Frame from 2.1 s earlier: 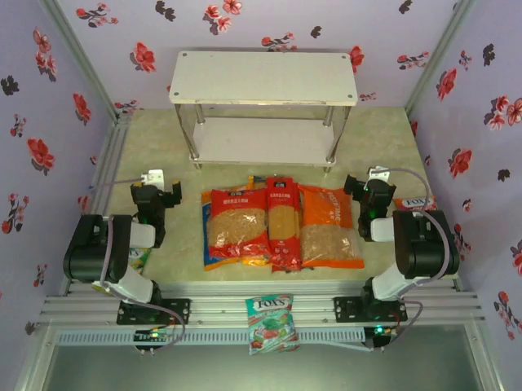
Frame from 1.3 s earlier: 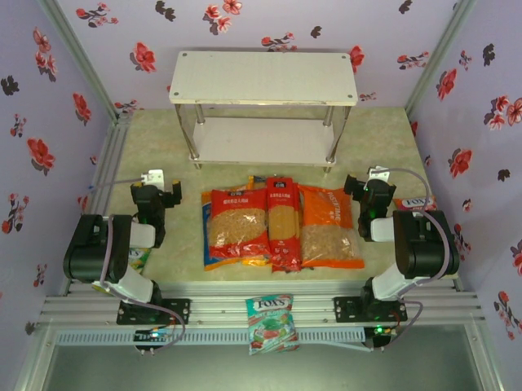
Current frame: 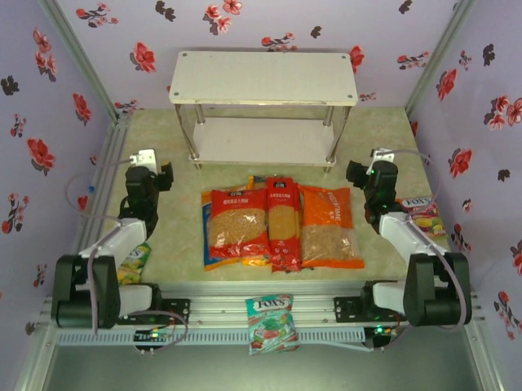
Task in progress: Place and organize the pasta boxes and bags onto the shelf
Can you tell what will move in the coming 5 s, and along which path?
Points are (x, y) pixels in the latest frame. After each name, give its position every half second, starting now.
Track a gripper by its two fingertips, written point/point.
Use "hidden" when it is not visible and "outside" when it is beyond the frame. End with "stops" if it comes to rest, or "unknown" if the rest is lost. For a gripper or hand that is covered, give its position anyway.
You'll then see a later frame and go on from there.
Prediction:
red spaghetti pack: (283, 222) (283, 222) (283, 222) (283, 222) (282, 222) (281, 222) (284, 217) (290, 207) (296, 189) (300, 167) (305, 146)
robot's left gripper: (144, 165)/(164, 163) (178, 186)/(198, 185) (180, 200)/(203, 198) (181, 201)/(205, 200) (180, 202)/(204, 200) (179, 201)/(203, 199) (181, 201)/(202, 199) (182, 201)/(202, 200) (185, 202)/(205, 200) stops
robot's right gripper: (356, 163)/(377, 168) (304, 200)/(325, 199) (278, 228)/(301, 226) (273, 234)/(298, 233) (270, 239)/(296, 238) (274, 240)/(291, 239) (280, 237)/(287, 237) (290, 229)/(297, 229) (300, 193)/(306, 192) (303, 169)/(309, 168) (307, 159)/(313, 158)

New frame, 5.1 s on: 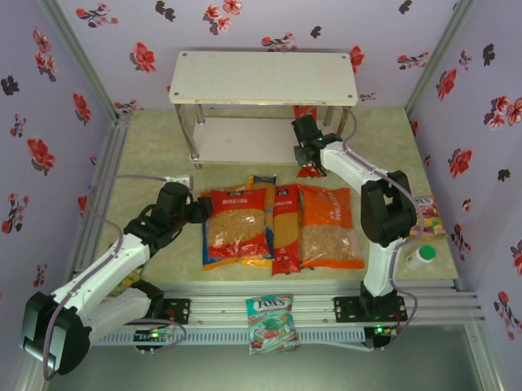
robot's left gripper: (187, 202)/(207, 201) (188, 202)/(208, 201) (188, 203)/(209, 202) (188, 204)/(210, 202) (191, 204)/(211, 203) (196, 206)/(216, 207) stops
robot's right gripper: (309, 156)/(315, 155) (309, 150)/(315, 149) (309, 149)/(321, 147) (303, 148)/(323, 147) (308, 150)/(330, 149) (284, 223)/(306, 220) (283, 238)/(304, 238) (280, 239)/(299, 240) (275, 241)/(294, 240) (277, 243)/(292, 243) (279, 242)/(280, 242)

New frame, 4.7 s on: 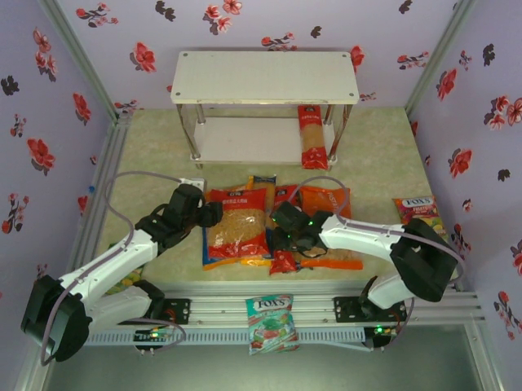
red spaghetti pack: (285, 229) (286, 229) (287, 220) (288, 184) (288, 152) (285, 140) stops
robot's left gripper: (198, 205)/(218, 206) (198, 206)/(216, 207) (198, 205)/(217, 206) (198, 205)/(217, 206) (198, 204)/(216, 205) (198, 203)/(217, 204) (198, 203)/(217, 204) (197, 204)/(218, 205) (196, 202)/(217, 204) (203, 205)/(224, 210) (241, 204)/(254, 209)
robot's right gripper: (276, 243)/(288, 244) (280, 241)/(282, 242) (291, 239)/(293, 239) (290, 200)/(292, 200) (289, 160)/(291, 160) (283, 150)/(284, 150) (284, 145)/(285, 144) (286, 143)/(295, 143) (283, 145)/(301, 145) (283, 152)/(301, 150) (286, 181)/(305, 179)

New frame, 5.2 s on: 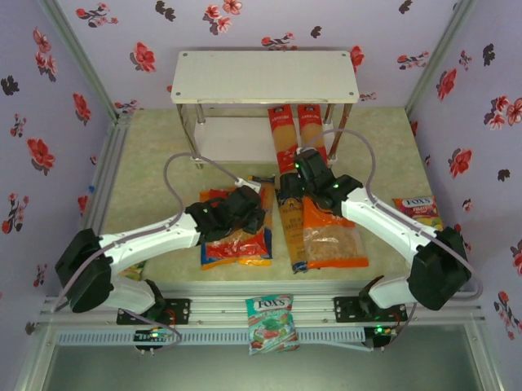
red macaroni bag: (236, 223) (236, 223) (232, 222) (226, 224) (222, 227) (219, 228) (217, 230) stops
blue and orange pasta bag: (228, 226) (228, 226) (225, 226) (219, 227) (214, 230) (210, 231) stops
robot's left gripper: (248, 210)/(260, 214) (252, 217)/(263, 220) (242, 216)/(252, 218) (239, 218)/(250, 219) (233, 224)/(244, 225) (220, 225)/(239, 228) (242, 224)/(263, 231) (252, 231)/(273, 239) (254, 233)/(273, 240) (265, 231)/(267, 232) (246, 228)/(250, 229)
robot's right gripper: (287, 181)/(306, 180) (287, 184)/(307, 182) (287, 184)/(307, 182) (287, 185)/(307, 183) (286, 185)/(306, 183) (286, 185)/(307, 183) (294, 183)/(317, 182) (303, 178)/(328, 178) (306, 181)/(331, 181) stops

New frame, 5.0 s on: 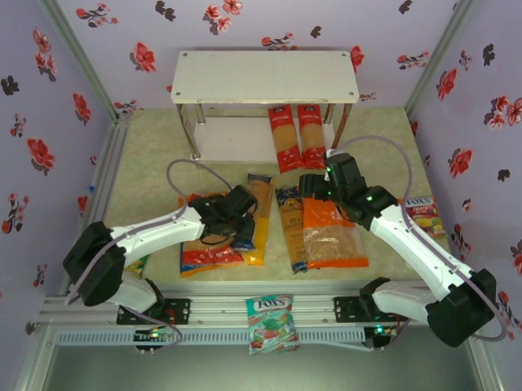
dark blue spaghetti pack: (252, 212) (243, 195) (249, 163) (256, 139) (262, 132) (265, 132) (263, 135) stops
robot's left gripper: (245, 228)/(249, 228) (238, 210)/(242, 210) (246, 165)/(250, 165) (251, 151)/(255, 151) (258, 145)/(262, 145) (265, 145)/(268, 145) (260, 149)/(264, 148) (256, 150)/(267, 150) (249, 147)/(268, 147) (253, 173)/(269, 177) (239, 202)/(255, 206)
robot's right gripper: (306, 181)/(331, 182) (305, 182)/(330, 182) (304, 181)/(330, 182) (308, 181)/(333, 181) (311, 179)/(338, 179) (312, 179)/(339, 179) (313, 179)/(340, 180) (313, 180)/(340, 180) (310, 185)/(336, 185) (287, 219)/(307, 218) (273, 232)/(295, 229)

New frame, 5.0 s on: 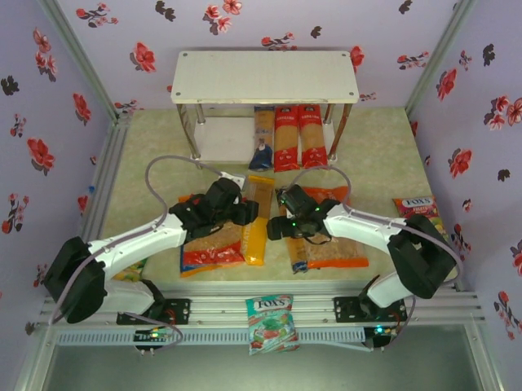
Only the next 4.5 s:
dark blue spaghetti pack: (293, 229) (299, 229) (283, 228) (278, 228) (278, 228) (278, 228) (278, 228) (276, 227) (272, 225) (268, 220)
orange pasta bag: (331, 227) (341, 225) stops
robot's left gripper: (239, 202)/(255, 206) (238, 207)/(255, 210) (239, 208)/(256, 212) (253, 219)/(271, 226) (266, 234)/(288, 244) (265, 240)/(289, 249) (265, 240)/(288, 249) (277, 240)/(278, 240) (267, 239)/(269, 240) (264, 242)/(266, 243)
robot's right gripper: (273, 232)/(295, 229) (287, 226)/(310, 225) (275, 229)/(296, 231) (289, 216)/(312, 218) (312, 205)/(338, 206) (314, 202)/(342, 203) stops

